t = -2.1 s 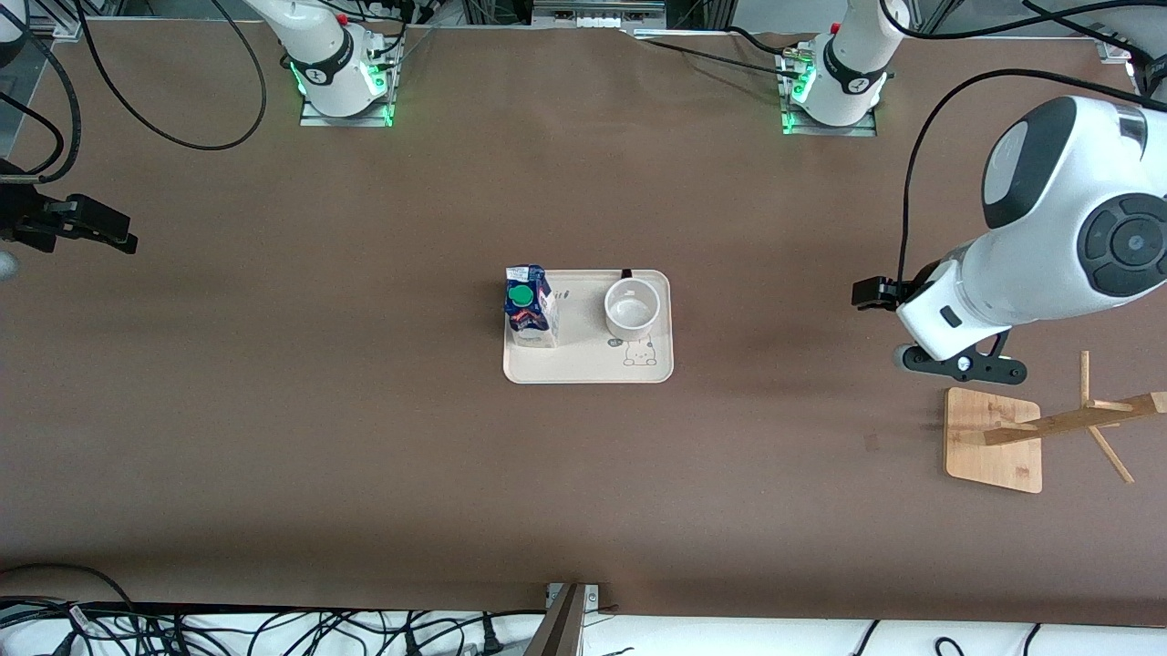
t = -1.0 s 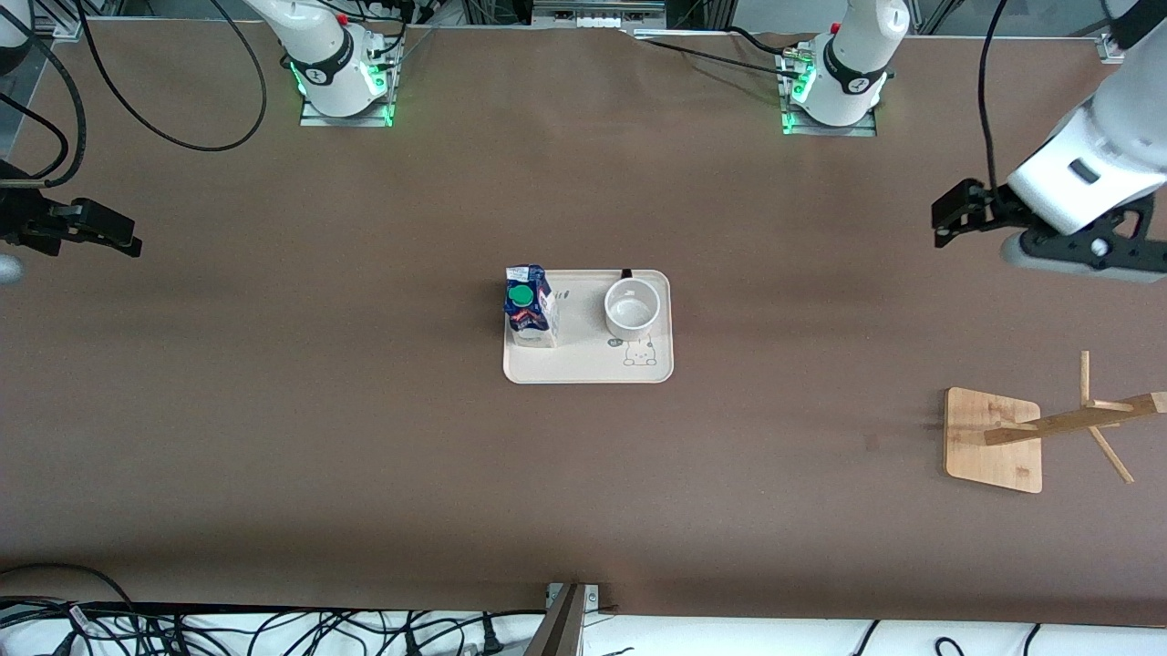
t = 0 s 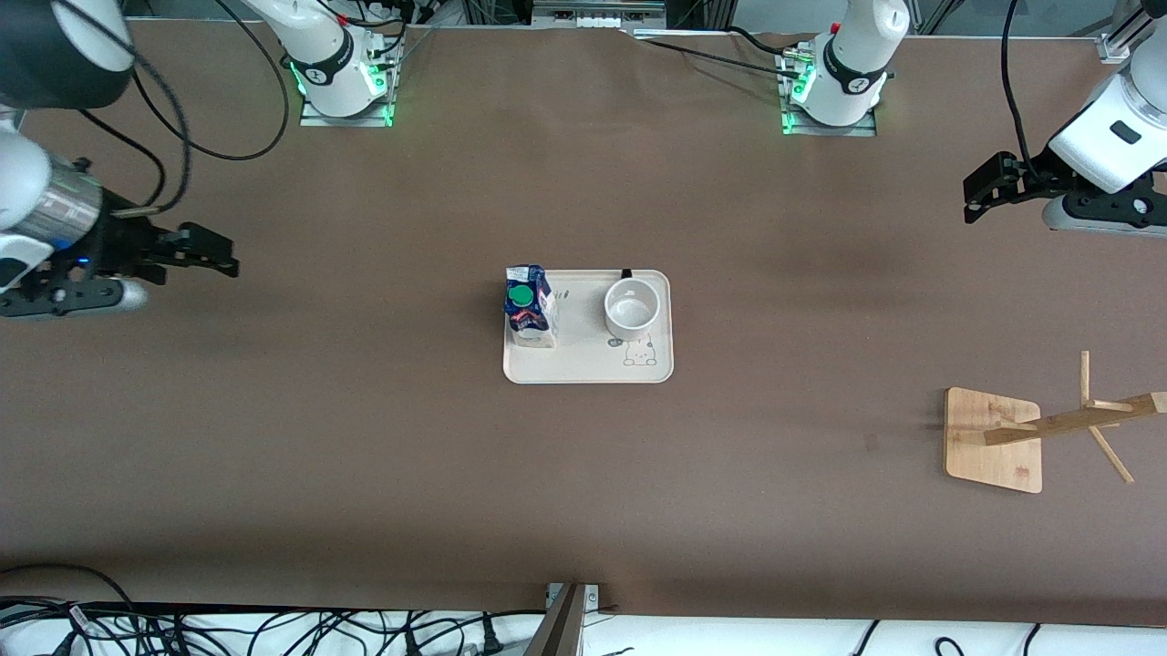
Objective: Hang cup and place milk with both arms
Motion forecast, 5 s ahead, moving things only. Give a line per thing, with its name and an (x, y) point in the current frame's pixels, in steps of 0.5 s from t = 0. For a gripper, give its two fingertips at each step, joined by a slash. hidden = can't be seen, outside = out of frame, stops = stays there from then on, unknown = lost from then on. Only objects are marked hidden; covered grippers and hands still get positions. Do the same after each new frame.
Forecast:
robot's left gripper: (970, 216)/(1048, 223) (962, 217)/(1039, 224) (958, 226)/(1035, 233) (913, 214)/(989, 227) (911, 216)/(986, 229) (898, 213)/(972, 228) (892, 227)/(965, 242) stops
robot's right gripper: (169, 277)/(236, 272) (271, 282)/(335, 292) (344, 302)/(405, 309) (380, 305)/(440, 311) (399, 301)/(459, 306) (416, 299)/(475, 303) (431, 294)/(490, 298) (437, 296)/(495, 300) (482, 289)/(537, 300) stops

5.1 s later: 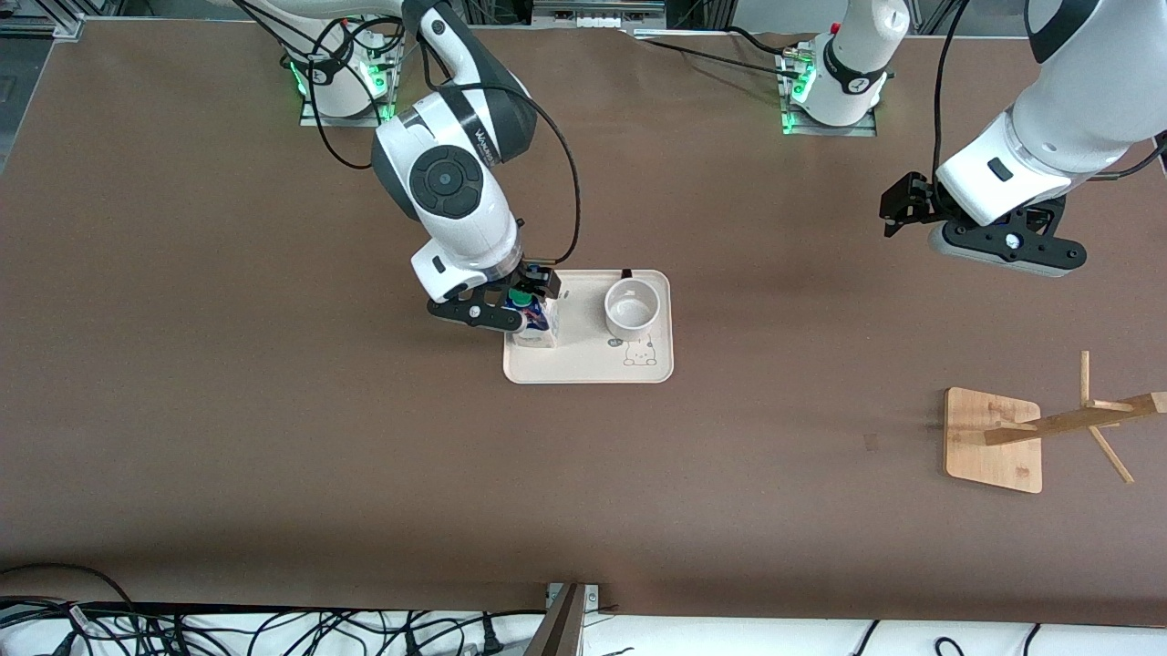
blue and white milk carton: (531, 306) (531, 306) (531, 306) (531, 306) (531, 306) (531, 306) (531, 306) (531, 306) (531, 306) (492, 314) (436, 324)
robot's left gripper: (890, 230)/(963, 246) (890, 231)/(963, 246) (890, 231)/(963, 246) (890, 231)/(963, 246) (891, 232)/(964, 246) (892, 232)/(965, 246) (894, 232)/(967, 247) (895, 234)/(967, 248) (896, 234)/(970, 248) (902, 238)/(977, 252) (867, 262)/(936, 277)
robot's right gripper: (485, 287)/(539, 298) (485, 285)/(540, 293) (498, 280)/(552, 289) (499, 281)/(553, 289) (494, 285)/(549, 289) (490, 288)/(544, 292) (492, 290)/(540, 294) (505, 292)/(529, 294) (506, 293)/(529, 294) (491, 298)/(513, 300) (431, 303)/(454, 306)

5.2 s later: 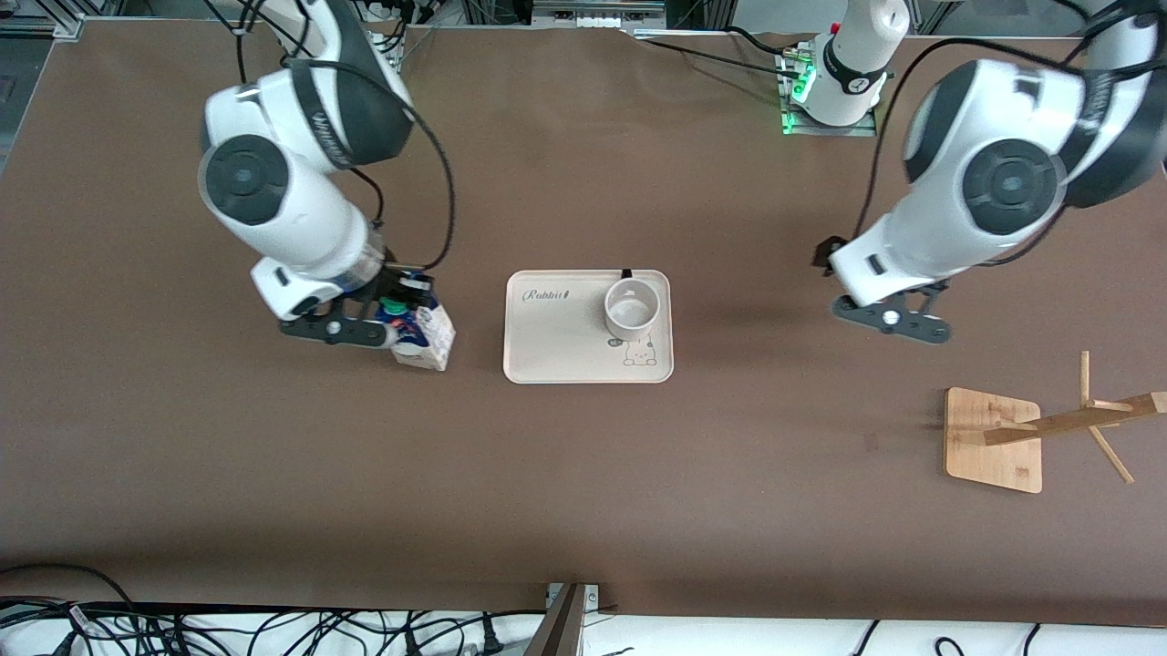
blue and white milk carton: (418, 328) (350, 302) (283, 276) (289, 282) (301, 285) (315, 283) stops
robot's left gripper: (831, 270)/(895, 287) (661, 269)/(718, 276) (624, 258)/(678, 270) (639, 265)/(686, 291) (643, 278)/(677, 317) (623, 289)/(626, 338) (626, 299)/(596, 339) (611, 295)/(577, 317) (628, 318)/(602, 331) (604, 313)/(600, 315) (621, 331)/(618, 333)
robot's right gripper: (393, 301)/(416, 305) (324, 287)/(347, 291) (247, 255)/(272, 258) (259, 268)/(282, 270) (267, 265)/(289, 266) (296, 269)/(316, 271) (301, 270)/(320, 272) (295, 274)/(319, 277) (263, 264)/(313, 270) (209, 237)/(262, 245) (158, 239)/(217, 249)

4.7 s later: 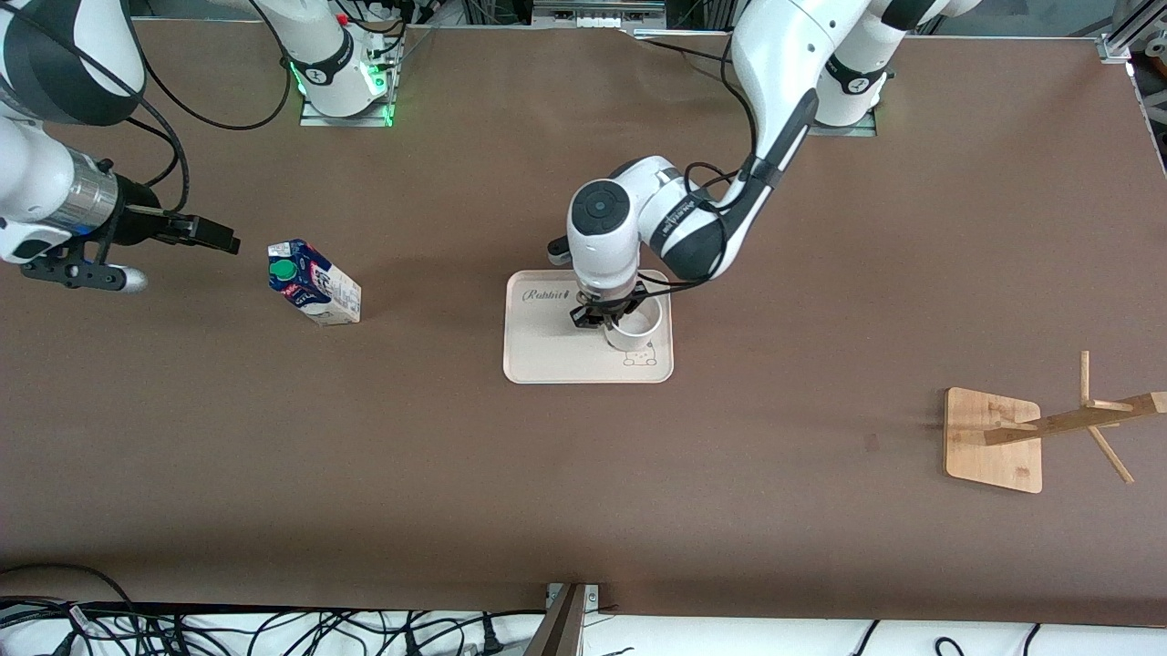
white smiley mug: (633, 319) (640, 326) (679, 351) (770, 334) (909, 336) (1016, 315) (1049, 353) (1086, 363) (1076, 420) (1068, 397) (1067, 412)
robot's left gripper: (612, 323)/(608, 324) (635, 337)/(633, 340) (697, 370)/(699, 374) (795, 343)/(799, 346) (950, 334)/(953, 335) (1060, 307)/(1062, 307) (1083, 342)/(1085, 342) (1124, 352)/(1126, 351) (1120, 353)/(1128, 351) (1130, 341)/outside (1002, 288)/(1076, 306)
robot's right gripper: (180, 238)/(236, 247) (148, 241)/(209, 250) (101, 249)/(166, 250) (65, 249)/(135, 250) (74, 250)/(147, 251) (35, 234)/(109, 240) (36, 239)/(109, 242) outside/(74, 239) (8, 234)/(84, 240) (25, 235)/(100, 241) (35, 236)/(110, 241)

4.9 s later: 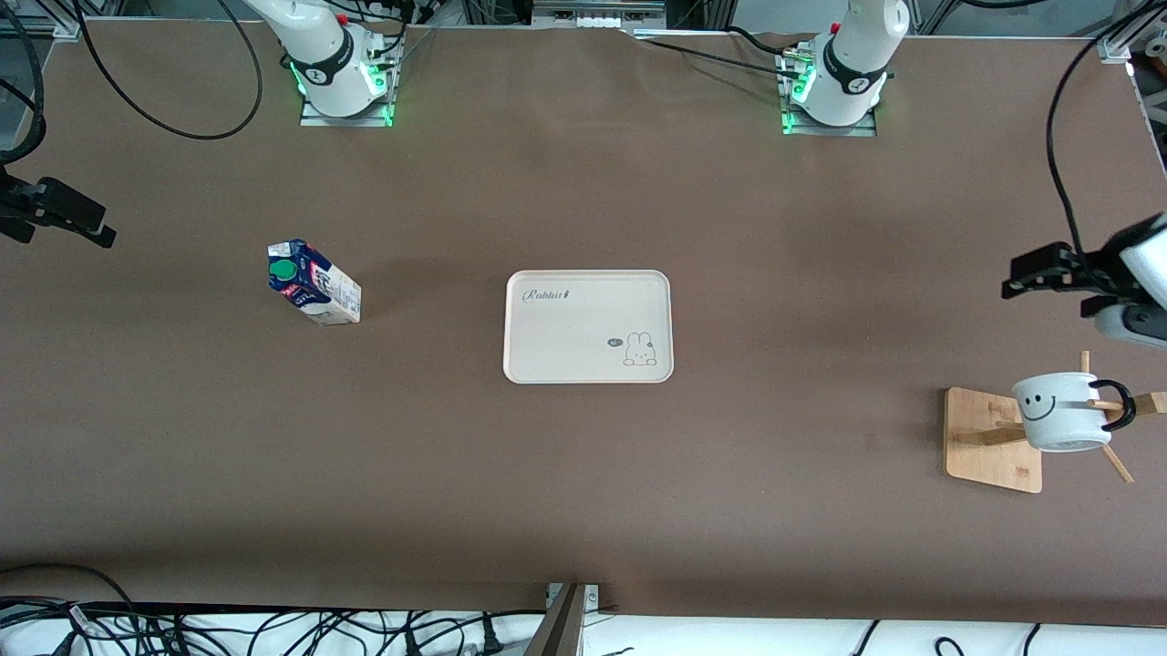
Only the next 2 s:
robot's left gripper: (1012, 295)/(1085, 312) (986, 272)/(1071, 287) (1003, 236)/(1082, 244) (995, 253)/(1074, 261) (980, 269)/(1056, 278)

